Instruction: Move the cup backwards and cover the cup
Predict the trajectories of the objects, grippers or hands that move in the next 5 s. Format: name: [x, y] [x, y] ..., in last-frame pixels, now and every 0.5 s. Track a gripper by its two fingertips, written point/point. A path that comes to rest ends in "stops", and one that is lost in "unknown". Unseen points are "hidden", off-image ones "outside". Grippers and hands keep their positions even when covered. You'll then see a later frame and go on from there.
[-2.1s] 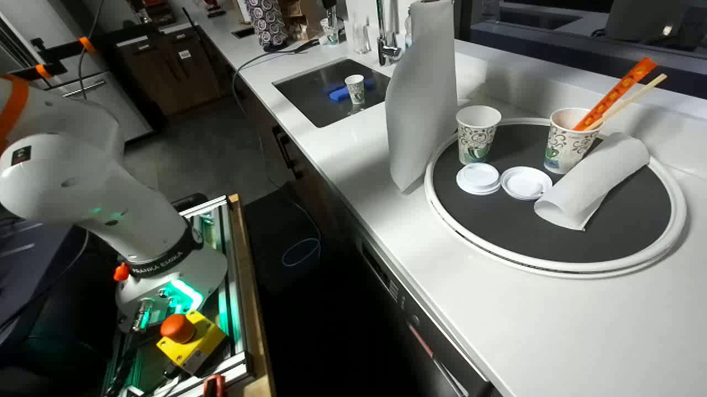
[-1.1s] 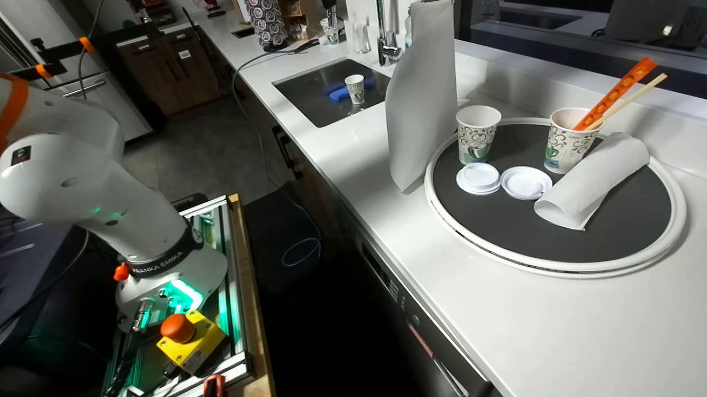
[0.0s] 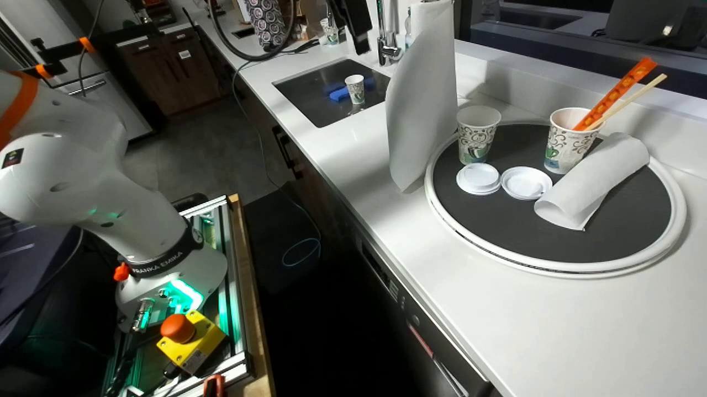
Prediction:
empty patterned paper cup: [476, 135] [476, 135] [476, 135] [476, 135] [476, 135] [476, 135] [475, 135] [484, 128] [503, 114] [515, 107] [514, 117]
gripper: [363, 52]/[344, 28] [383, 92]/[359, 63] [400, 101]/[381, 71] [459, 144]/[447, 113] [493, 141]/[480, 115] [494, 136]/[481, 111] [483, 141]/[478, 127] [483, 136]/[483, 134] [516, 100]/[515, 99] [521, 101]/[520, 100] [523, 110]/[521, 100]

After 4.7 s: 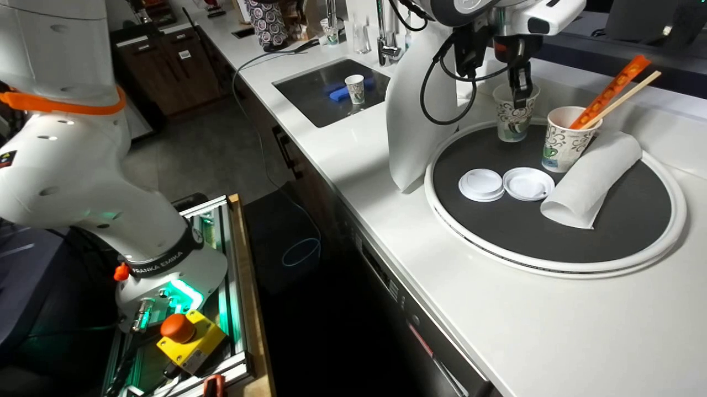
white cup lid: [482, 184] [482, 184] [482, 184] [482, 184] [482, 184] [482, 184] [482, 184] [482, 184] [484, 184] [487, 176] [496, 144]
gripper: [520, 108]/[520, 106] [530, 103]/[525, 87] [490, 126]/[484, 100] [464, 176]/[466, 146] [476, 169]/[476, 139] [476, 171]/[475, 145] [484, 171]/[483, 152] [486, 171]/[484, 153] [486, 175]/[485, 161] [487, 169]/[487, 166] [495, 132]/[494, 130]

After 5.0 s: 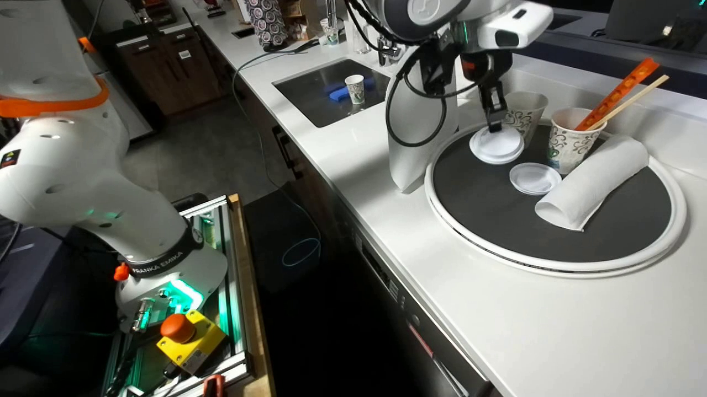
white cup lid: [496, 144] [499, 72] [497, 58] [509, 61] [534, 73] [538, 76] [534, 89] [530, 84] [526, 86] [525, 89] [527, 91]
gripper: [495, 132]/[494, 130] [491, 59]/[489, 58] [487, 50]/[484, 49] [498, 50]/[495, 49] [521, 66]/[517, 66] [524, 70]/[521, 70] [522, 85]/[518, 85] [519, 79]/[516, 80] [512, 81]/[509, 81] [513, 85]/[509, 85] [517, 86]/[513, 86]

